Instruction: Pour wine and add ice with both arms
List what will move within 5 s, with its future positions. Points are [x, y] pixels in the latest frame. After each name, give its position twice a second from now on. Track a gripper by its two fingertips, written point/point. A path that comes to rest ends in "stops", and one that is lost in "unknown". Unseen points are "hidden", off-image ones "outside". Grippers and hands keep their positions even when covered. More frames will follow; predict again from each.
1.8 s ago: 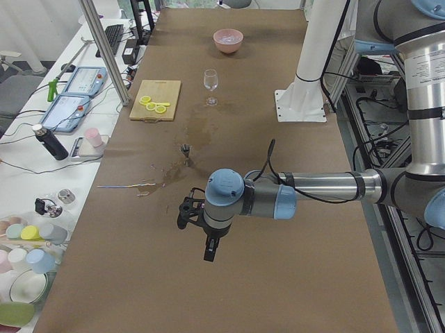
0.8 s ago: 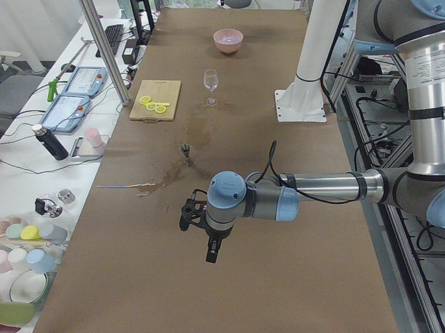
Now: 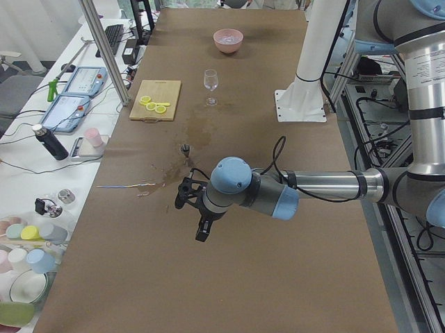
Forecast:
robot's left gripper: [199, 236]/[207, 210] [191, 223]/[201, 199] [183, 205]/[196, 184] [174, 183]/[189, 167] [176, 168]/[190, 153] [182, 165]/[194, 151] [184, 165]/[196, 151] [186, 163]/[197, 150] [183, 162]/[193, 150] stops
robot's right gripper: [223, 7]/[224, 2] [222, 8]/[222, 4] [221, 9]/[221, 5] [221, 13]/[220, 9] stops

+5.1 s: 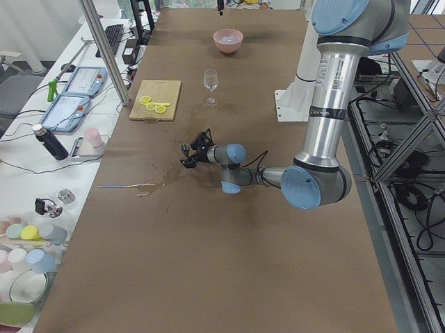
steel jigger: [186, 154] [186, 154] [186, 154] [186, 153] [185, 150] [183, 146] [183, 140] [184, 131] [186, 122] [189, 113] [194, 104]
robot's left gripper: [182, 162]/[191, 149] [182, 159]/[190, 149] [182, 158]/[188, 150] [182, 158]/[187, 151] [182, 158]/[186, 153] [182, 157]/[184, 154] [182, 143]/[184, 140] [183, 133]/[185, 130] [183, 129]/[186, 126] [185, 119]/[187, 116] [191, 110]/[194, 108]

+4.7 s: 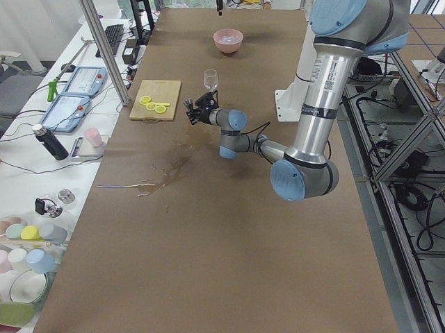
steel jigger: [190, 110] [196, 101] [203, 92] [210, 84] [206, 80] [202, 77] [199, 75] stops
robot's left gripper: [187, 115]/[189, 112] [196, 106]/[199, 104] [205, 91]/[208, 90] [205, 84]/[207, 83] [202, 78]/[204, 78] [196, 76]/[198, 77] stops

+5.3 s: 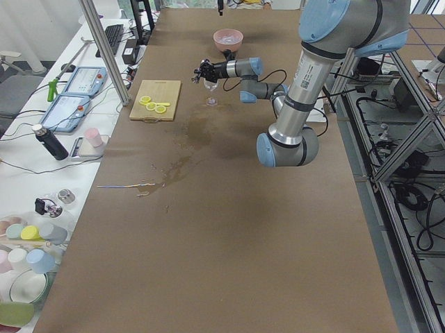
steel jigger: [200, 74] [201, 74] [201, 74] [199, 69] [196, 65] [187, 82] [173, 116] [166, 138] [165, 151] [164, 164] [163, 172]
robot's left gripper: [194, 73]/[196, 76] [195, 72]/[197, 75] [197, 72]/[199, 76] [199, 65]/[201, 69] [193, 63]/[194, 65] [176, 83]/[178, 83] [164, 120]/[166, 118] [162, 146]/[163, 143] [167, 163]/[168, 160] [166, 175]/[167, 171] [161, 178]/[162, 174]
robot's right gripper: [221, 16]/[220, 13] [221, 16]/[220, 13] [222, 17]/[221, 13] [221, 17]/[221, 13] [221, 17]/[220, 13] [220, 16]/[219, 12] [218, 15]/[216, 10] [214, 14]/[212, 9] stops

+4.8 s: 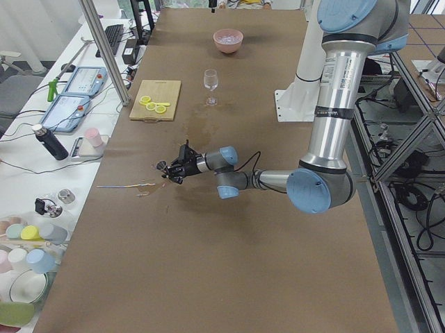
robot's left gripper: [162, 177]/[163, 173] [160, 177]/[161, 174] [160, 177]/[161, 173] [157, 176]/[158, 172] [157, 178]/[159, 167] [153, 177]/[156, 163] [145, 179]/[151, 161] [145, 200]/[151, 179] [156, 232]/[163, 209] [180, 249]/[185, 224] [182, 252]/[187, 226]
robot's right gripper: [213, 14]/[211, 8] [213, 14]/[211, 9] [213, 14]/[211, 9] [213, 14]/[211, 9] [213, 14]/[211, 9] [213, 14]/[211, 9] [213, 14]/[210, 9] [209, 15]/[207, 9] [206, 20]/[204, 13] [211, 28]/[209, 22] [228, 35]/[224, 29]

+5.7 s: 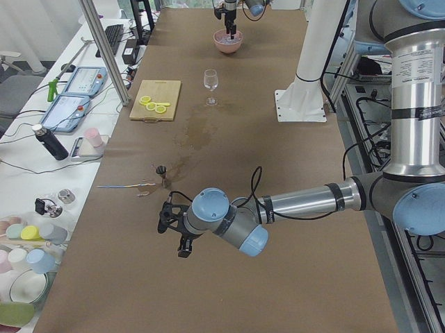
robot's right gripper: [232, 40]/[228, 35] [232, 42]/[229, 37] [231, 44]/[228, 39] [230, 42]/[229, 40] [225, 40]/[224, 38] [219, 53]/[218, 52] [214, 69]/[214, 67] [210, 74]/[210, 72] [209, 73]/[209, 68] [206, 56]/[207, 51] [206, 27]/[204, 21]

